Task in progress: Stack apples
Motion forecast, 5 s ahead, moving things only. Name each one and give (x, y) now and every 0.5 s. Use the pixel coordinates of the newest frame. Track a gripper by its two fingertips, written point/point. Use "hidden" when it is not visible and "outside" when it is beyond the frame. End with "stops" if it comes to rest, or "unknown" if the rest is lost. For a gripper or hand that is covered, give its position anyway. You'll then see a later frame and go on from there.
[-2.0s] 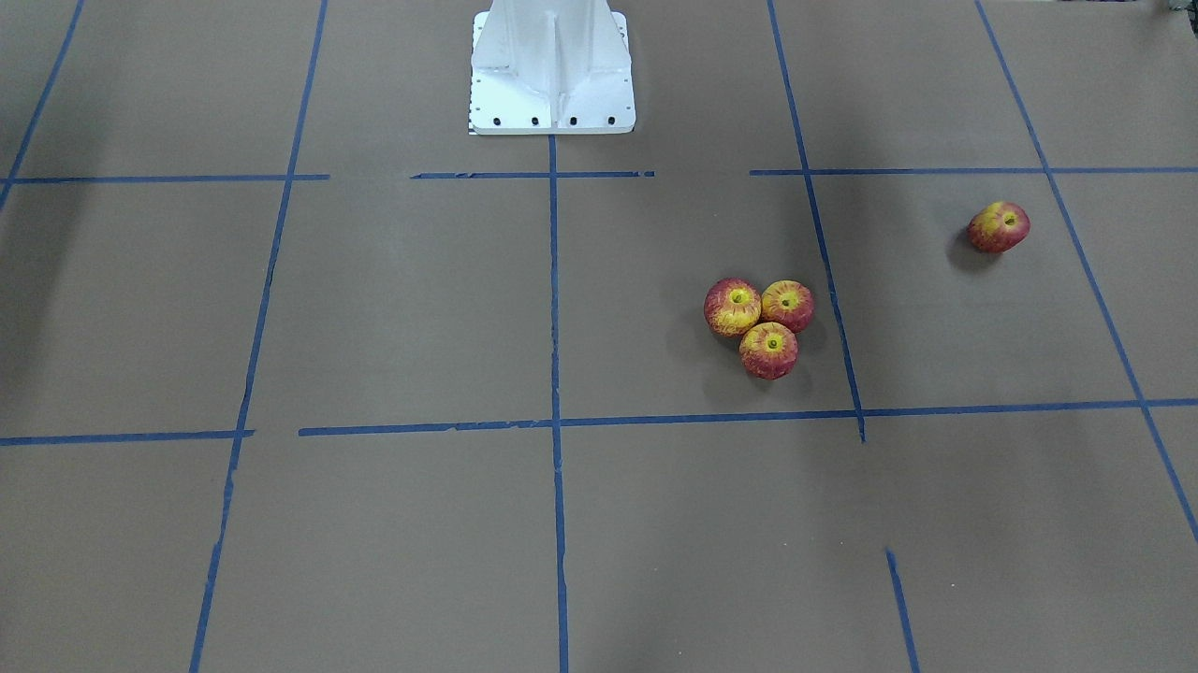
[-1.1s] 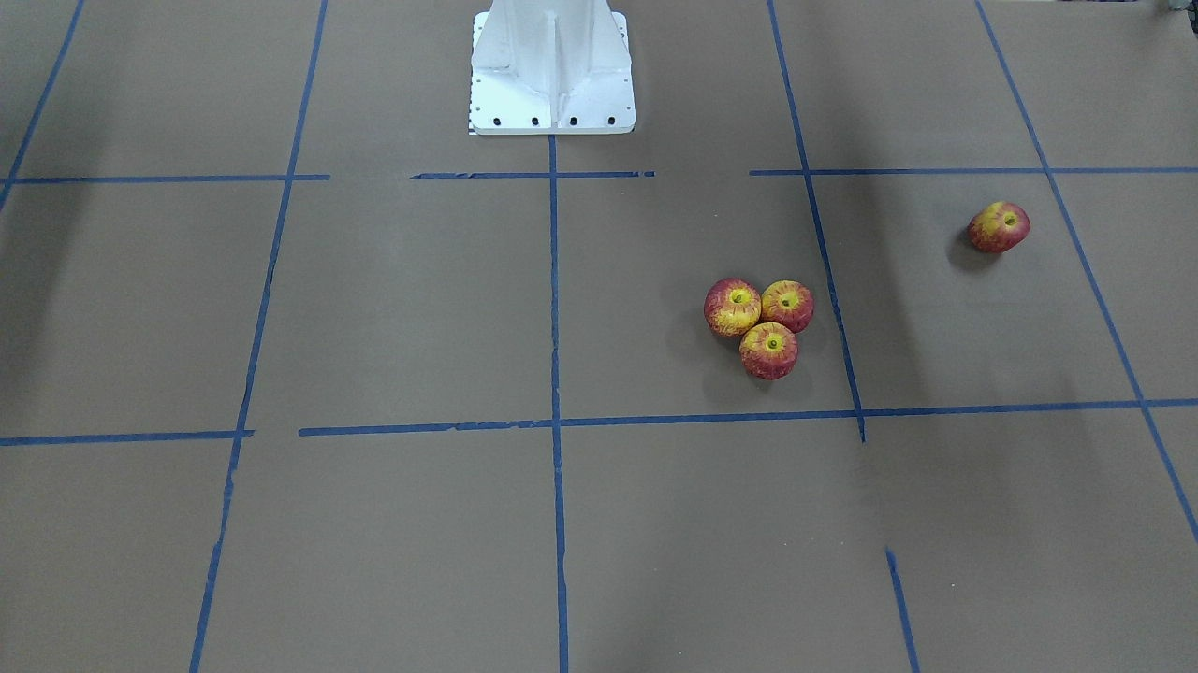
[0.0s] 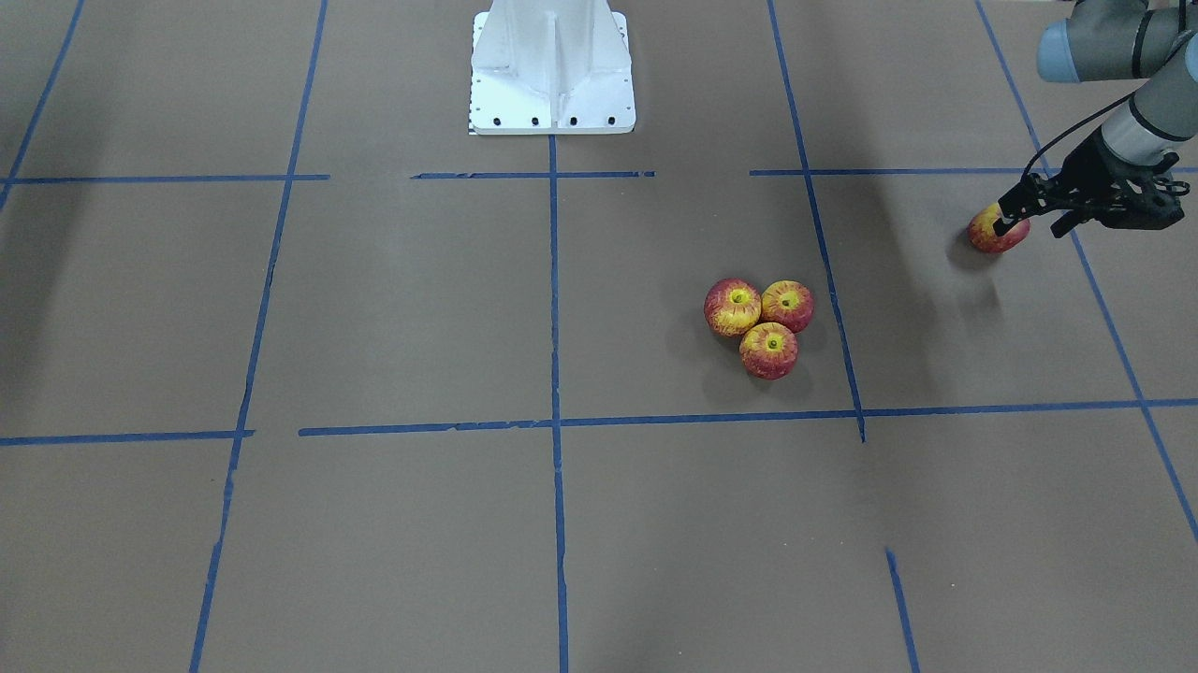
red-yellow apple: (998, 226) (998, 226) (998, 226) (990, 225) (977, 224) (959, 226) (905, 251) (851, 276) (803, 297) (790, 297) (781, 298)
robot's left gripper: (1051, 236)/(996, 233) (1035, 234)/(982, 232) (1030, 233)/(977, 232) (1019, 234)/(967, 232) (1003, 236)/(961, 233) (967, 238)/(924, 233) (885, 288)/(836, 289) (850, 308)/(799, 312) (819, 304)/(770, 308) (800, 299)/(751, 303) (795, 304)/(746, 309)

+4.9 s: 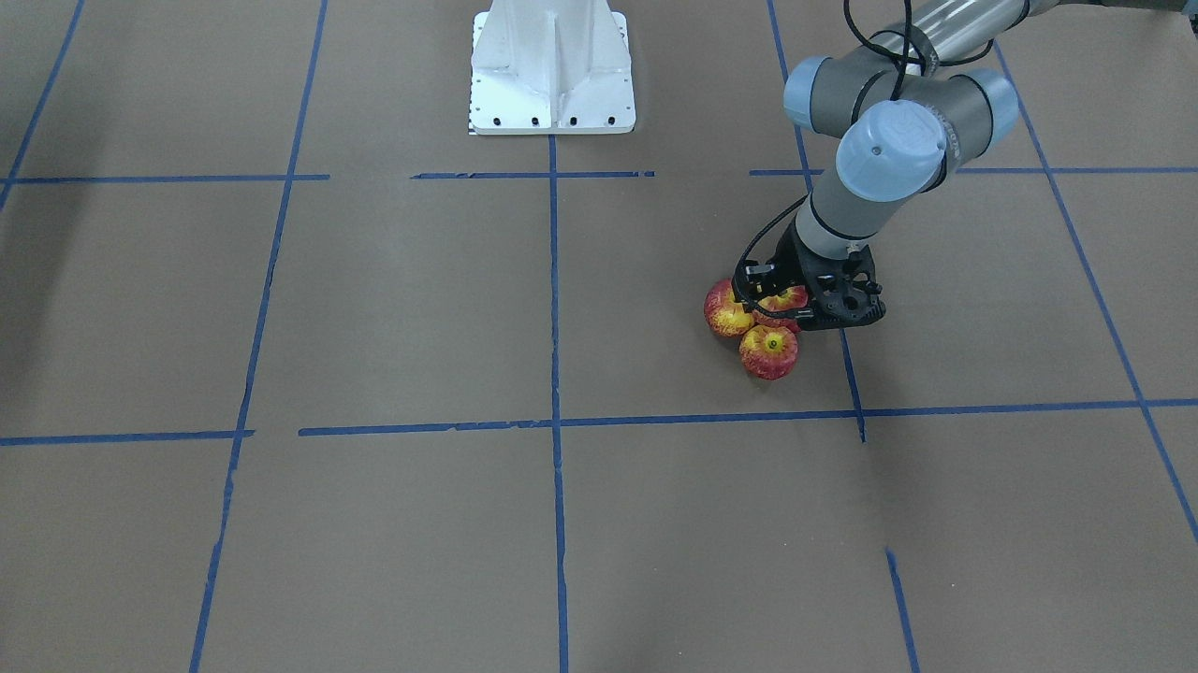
robot's left gripper: (796, 304)/(747, 308) (797, 303)/(742, 307) (807, 299)/(743, 304) (895, 275)/(822, 279) (1050, 265)/(970, 260) outside outside outside outside stops

